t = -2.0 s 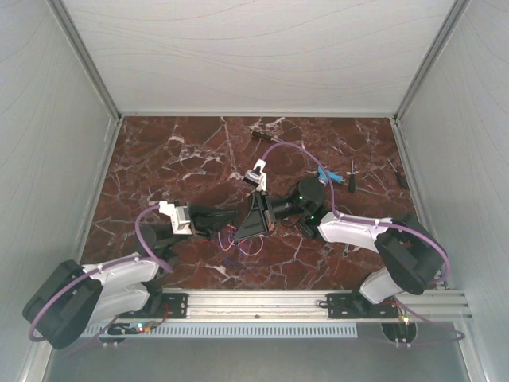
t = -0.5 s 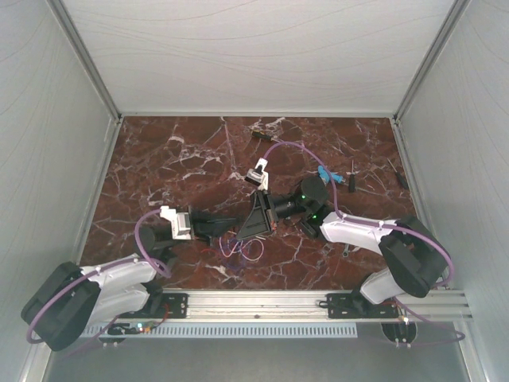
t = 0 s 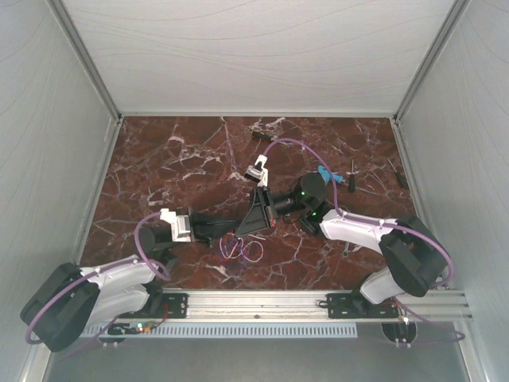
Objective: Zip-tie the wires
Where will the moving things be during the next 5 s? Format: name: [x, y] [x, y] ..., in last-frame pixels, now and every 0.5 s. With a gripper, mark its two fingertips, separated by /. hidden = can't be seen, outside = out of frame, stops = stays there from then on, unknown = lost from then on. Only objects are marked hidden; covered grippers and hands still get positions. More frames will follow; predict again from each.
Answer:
black zip tie: [238, 228] [239, 228] [239, 228] [240, 226] [240, 223] [242, 221] [244, 221] stops
robot's right gripper: [235, 233]/[235, 233] [237, 231]/[236, 231] [237, 230]/[237, 231] [237, 225]/[237, 226] [239, 226]/[239, 227] [251, 213]/[255, 212] [248, 224]/[256, 218] [246, 223]/[253, 218] [242, 223]/[247, 220] stops

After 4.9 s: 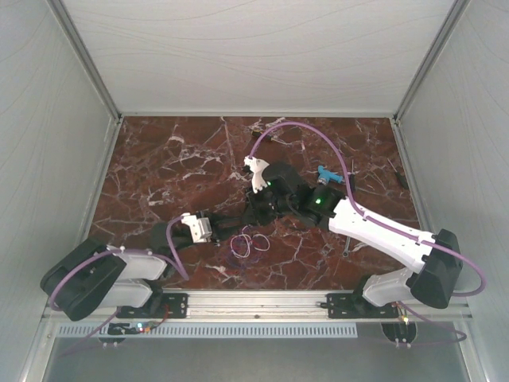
bundle of colored wires: [246, 246] [246, 243] [248, 236] [252, 213] [252, 215] stops
black zip tie: [245, 219] [244, 215] [246, 205] [245, 190] [244, 191] [244, 191] [244, 191] [244, 192] [243, 190] [237, 183] [233, 181]
robot's left gripper: [246, 217]/[248, 223] [231, 203]/[240, 220] [217, 181]/[229, 187] [229, 182]/[235, 179] [239, 183]/[243, 180] [244, 183]/[246, 182] [247, 182]/[248, 182] [244, 184]/[244, 183] [240, 179]/[240, 178] [226, 167]/[226, 167] [217, 162]/[218, 162]
robot's right gripper: [242, 220]/[243, 219] [244, 217]/[245, 215] [247, 202]/[249, 201] [247, 188]/[249, 187] [245, 192]/[247, 190] [245, 192]/[246, 190] [245, 192]/[247, 190] [245, 195]/[246, 193] [244, 195]/[246, 193] [245, 198]/[247, 196] [246, 201]/[248, 200]

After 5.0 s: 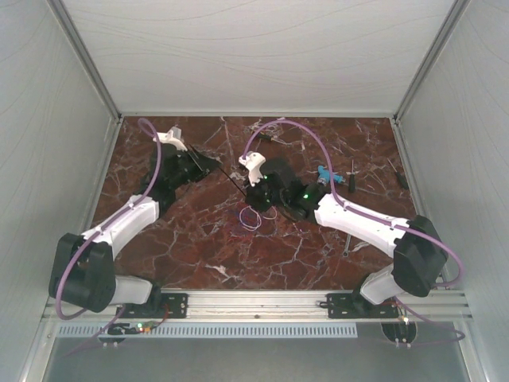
bundle of colored wires: [253, 219] [253, 220] [252, 220] [213, 174] [204, 133] [219, 146] [195, 140] [185, 137] stops
black zip tie: [233, 181] [230, 177] [230, 175] [208, 133] [202, 99] [204, 105] [180, 124] [170, 131] stops
robot's left gripper: [217, 161]/[217, 161] [211, 149]/[211, 149] [212, 145]/[212, 145] [201, 106]/[201, 106] [187, 67]/[187, 67] [195, 69]/[195, 69] [117, 141]/[130, 119] [121, 134]/[140, 117] [166, 138]/[194, 147] [167, 189]/[193, 194] [163, 192]/[189, 194]
robot's right gripper: [246, 202]/[248, 200] [246, 203]/[247, 202] [245, 203]/[246, 202] [229, 195]/[251, 178] [248, 181]/[272, 168] [262, 187]/[287, 176] [263, 196]/[286, 185] [259, 190]/[283, 179] [286, 159]/[316, 147] [320, 182]/[349, 177] [327, 194]/[355, 191]

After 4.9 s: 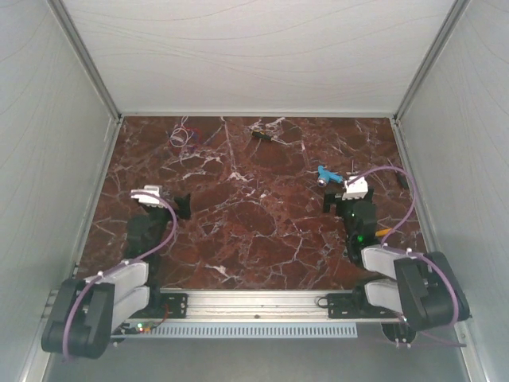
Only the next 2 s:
robot's left gripper: [163, 191]/[189, 193] [162, 192]/[187, 194] [160, 177]/[185, 177] stops

